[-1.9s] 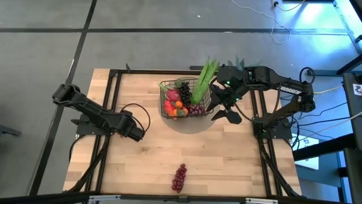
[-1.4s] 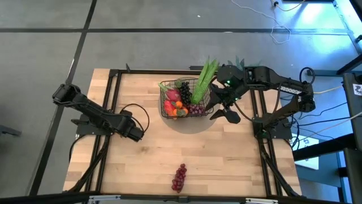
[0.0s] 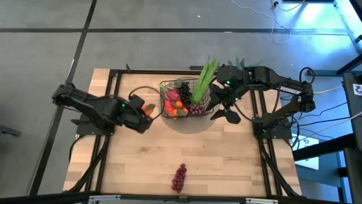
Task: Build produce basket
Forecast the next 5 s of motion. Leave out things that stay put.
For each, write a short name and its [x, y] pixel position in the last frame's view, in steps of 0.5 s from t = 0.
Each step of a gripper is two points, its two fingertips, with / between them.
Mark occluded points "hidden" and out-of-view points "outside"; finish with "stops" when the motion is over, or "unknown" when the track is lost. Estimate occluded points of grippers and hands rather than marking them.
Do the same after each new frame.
orange tangerine cluster with leaves: [147, 110] [170, 98] [178, 106] [178, 107] [177, 107] [176, 108] stops
red grape bunch: [179, 178] [179, 178] [179, 178] [179, 178] [179, 178] [179, 178] [179, 178] [179, 178] [179, 178] [179, 178] [182, 161]
robot's left gripper: [143, 112]/[143, 112] [167, 99]/[167, 99] [173, 105]/[173, 105] [173, 107]/[173, 107] [171, 106]/[173, 109] [167, 100]/[169, 102] [161, 109]/[163, 112] [159, 112]/[160, 115] [159, 112]/[160, 115] [157, 112]/[159, 115] [156, 112]/[157, 115]
robot's right gripper: [211, 120]/[206, 112] [208, 115]/[205, 106] [208, 115]/[205, 106] [208, 115]/[205, 106] [208, 115]/[205, 106] [207, 123]/[203, 114] [196, 151]/[190, 144] [187, 170]/[181, 164] [187, 171]/[181, 166] [183, 170]/[181, 168] [183, 162]/[183, 162]

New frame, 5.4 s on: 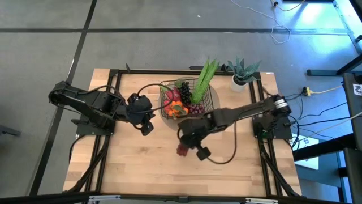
red grape bunch: [184, 146] [188, 127] [192, 108] [193, 100] stops
robot's left gripper: [155, 112]/[156, 115] [154, 110]/[156, 113] [154, 107]/[156, 110] [154, 108]/[156, 110] [153, 114]/[154, 117] [150, 113]/[150, 113] [139, 102]/[139, 102] [133, 109]/[133, 109] [129, 112]/[129, 112] [125, 112]/[125, 112] [126, 113]/[126, 113]
robot's right gripper: [183, 150]/[183, 150] [190, 108]/[190, 108] [195, 97]/[195, 97] [195, 95]/[195, 95] [196, 98]/[196, 93] [210, 95]/[210, 95] [228, 89]/[228, 89] [241, 100]/[241, 100] [243, 109]/[243, 109] [253, 109]/[253, 109] [257, 109]/[257, 109]

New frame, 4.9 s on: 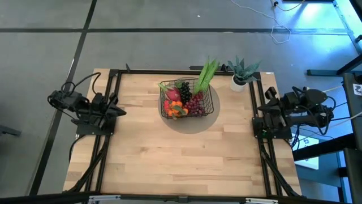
robot's left gripper: [126, 113]/[126, 113] [134, 118]/[134, 118] [137, 122]/[137, 122] stops
robot's right gripper: [258, 109]/[258, 109] [243, 116]/[243, 116] [233, 122]/[233, 122] stops

